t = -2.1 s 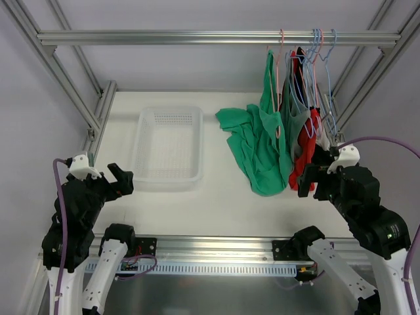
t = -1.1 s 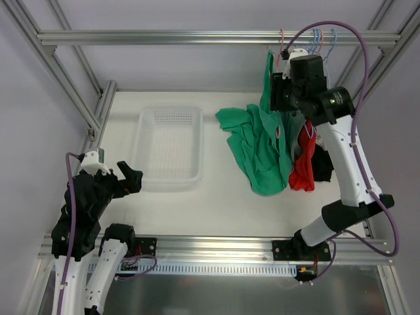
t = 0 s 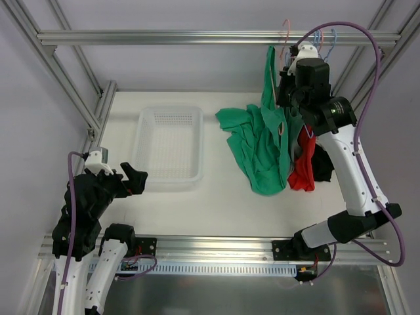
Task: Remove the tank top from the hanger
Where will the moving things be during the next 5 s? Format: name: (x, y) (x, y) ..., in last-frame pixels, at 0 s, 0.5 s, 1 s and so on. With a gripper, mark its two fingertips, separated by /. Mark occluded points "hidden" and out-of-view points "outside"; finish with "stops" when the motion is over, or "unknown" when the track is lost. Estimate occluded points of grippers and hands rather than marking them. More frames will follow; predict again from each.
green tank top: (261, 138) (259, 142) (263, 160) (268, 174) (270, 173) (253, 190) (247, 194) stops
pink wire hanger: (279, 77) (278, 105) (290, 137) (299, 160) (301, 164) (296, 131) (289, 99) (271, 99) (249, 74) (246, 81) (244, 81)
gray tank top: (286, 138) (286, 138) (283, 142) (281, 146) stops
robot's left gripper: (123, 174)/(146, 172) (142, 148)/(162, 152) (228, 112)/(252, 131) (259, 123)/(265, 128) (244, 106)/(244, 106) (242, 173)/(242, 173) (225, 186)/(234, 192) (218, 175)/(237, 189) (211, 180)/(230, 195) (221, 180)/(241, 194) (234, 185)/(253, 198)
robot's right gripper: (278, 91)/(278, 91) (279, 120)/(279, 120) (299, 172)/(299, 172) (301, 180)/(301, 180) (310, 200)/(310, 200) (299, 180)/(299, 180) (283, 134)/(283, 134) (271, 114)/(271, 114) (247, 91)/(248, 91) (242, 104)/(267, 105) (302, 148)/(329, 141)

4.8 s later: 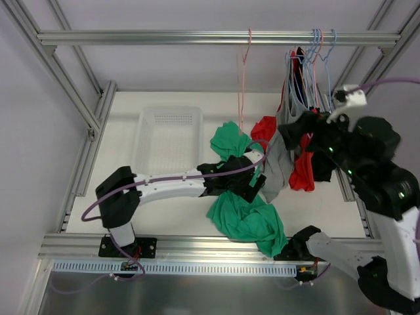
green tank top: (246, 194) (245, 195) (220, 167) (195, 138) (171, 129) (169, 136) (169, 143) stops
gray tank top: (281, 146) (281, 146) (281, 146) (281, 146) (281, 146) (281, 146) (281, 146) (281, 146) (279, 145) (275, 143) (270, 143)
blue wire hanger: (302, 84) (302, 84) (302, 84) (302, 84) (302, 84) (302, 84) (302, 84) (302, 84) (297, 83) (286, 80) (284, 78)
robot's left gripper: (236, 180)/(256, 194) (238, 194)/(246, 198) (231, 172)/(233, 172) (196, 106)/(198, 107) (169, 88)/(170, 88) (180, 118)/(181, 118) (157, 123)/(180, 121) (160, 149)/(183, 155) (157, 168)/(180, 174) (154, 177)/(176, 183) (152, 176)/(174, 181)
robot's right gripper: (279, 125)/(307, 121) (298, 160)/(325, 152) (297, 164)/(323, 155) (298, 164)/(324, 155) (297, 164)/(323, 154) (275, 154)/(298, 145) (291, 111)/(318, 107) (294, 94)/(310, 93) (299, 93)/(305, 92) (287, 89)/(287, 89) (281, 85)/(281, 85)

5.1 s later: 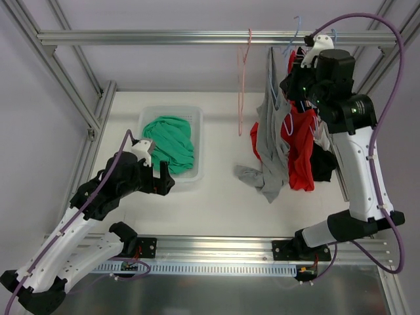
gray tank top: (270, 142) (272, 151) (287, 182) (289, 185) (265, 188) (254, 207) (256, 209) (257, 208) (254, 210) stops
blue wire hanger: (283, 77) (294, 105) (321, 166) (320, 173) (301, 194) (284, 130) (305, 106) (293, 112) (286, 103) (301, 85) (312, 92)
robot's left gripper: (152, 176)/(174, 181) (163, 161)/(183, 170) (262, 120)/(281, 143) (282, 128)/(283, 128) (226, 123)/(226, 123) (224, 180)/(225, 180) (221, 198)/(222, 199) (210, 189)/(228, 202) (206, 188)/(224, 202) (208, 191)/(225, 206) (207, 192)/(224, 207)
robot's right gripper: (283, 83)/(283, 83) (295, 111)/(295, 111) (330, 182)/(330, 182) (328, 188)/(328, 188) (311, 218)/(311, 218) (296, 174)/(296, 174) (309, 119)/(309, 119) (292, 128)/(292, 128) (283, 128)/(283, 128) (294, 124)/(294, 124) (304, 119)/(304, 119)

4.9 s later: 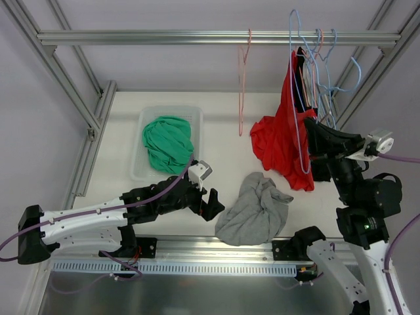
pink wire hanger: (243, 81) (234, 80) (231, 79) (233, 81) (240, 81) stops
gray tank top: (253, 212) (253, 212) (253, 212) (253, 212) (253, 212) (253, 212) (253, 212) (253, 212) (252, 212) (243, 210) (221, 182)
blue wire hanger: (313, 91) (308, 104) (300, 117) (283, 98) (270, 84) (266, 78) (263, 79) (264, 80) (258, 81) (263, 81) (262, 81)
robot's left gripper: (207, 191)/(224, 207) (203, 192)/(221, 206) (203, 193)/(221, 208) (205, 193)/(223, 208) (205, 193)/(223, 208) (202, 197)/(219, 212) (200, 198)/(218, 213) (204, 200)/(222, 215) (255, 204)/(272, 222) (262, 212)/(263, 213) (228, 175)/(230, 175)
robot's right gripper: (306, 117)/(306, 117) (284, 124)/(284, 124) (303, 144)/(303, 144) (286, 116)/(286, 116) (274, 91)/(274, 91) (270, 84)/(270, 84) (266, 90)/(266, 90) (261, 98)/(281, 92) (302, 136)/(335, 130) (305, 164)/(335, 154) (304, 168)/(332, 157)

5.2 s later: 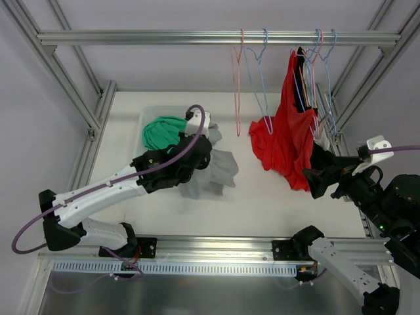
gray tank top: (207, 164) (169, 128) (168, 128) (180, 144) (180, 151) stops
red tank top: (289, 136) (289, 136) (289, 136) (289, 136) (289, 136) (289, 136) (288, 136) (286, 136) (283, 135) (281, 133) (282, 136)
blue wire hanger: (307, 83) (307, 83) (307, 83) (307, 83) (307, 83) (307, 83) (307, 83) (304, 82) (299, 80) (294, 78) (302, 95)
robot's left gripper: (201, 144)/(202, 144) (161, 92)/(163, 92) (173, 99)/(175, 99) (180, 134)/(181, 134) (179, 144)/(187, 144) (161, 125)/(186, 123) (151, 152)/(174, 155) (151, 158)/(174, 162) stops
robot's right gripper: (304, 168)/(333, 157) (303, 166)/(332, 155) (299, 165)/(327, 154) (291, 156)/(320, 147) (293, 153)/(322, 145) (306, 98)/(329, 95) (303, 92)/(315, 90) (301, 92)/(306, 92) (293, 89)/(293, 89) (288, 80)/(288, 80) (297, 94)/(297, 94)

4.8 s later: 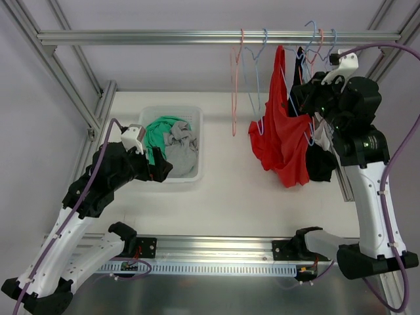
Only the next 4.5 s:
red tank top: (282, 133) (285, 148) (291, 171) (291, 175) (290, 182) (259, 177) (255, 185) (254, 188) stops
blue wire hanger: (300, 84) (313, 124) (334, 173) (336, 183) (327, 190) (305, 188) (299, 97) (338, 94) (324, 129) (294, 93)
robot's left gripper: (149, 160)/(172, 165) (175, 135)/(194, 147) (277, 110)/(293, 135) (300, 127)/(303, 133) (288, 128)/(288, 128) (198, 101)/(198, 101) (227, 169)/(227, 169) (238, 195)/(238, 195) (222, 183)/(241, 198) (209, 184)/(226, 200)
robot's right gripper: (295, 87)/(295, 87) (312, 131)/(312, 131) (335, 183)/(335, 183) (336, 191)/(336, 191) (329, 198)/(329, 198) (317, 224)/(317, 224) (284, 130)/(284, 130) (321, 131)/(321, 131) (317, 142)/(317, 142) (288, 100)/(288, 100)

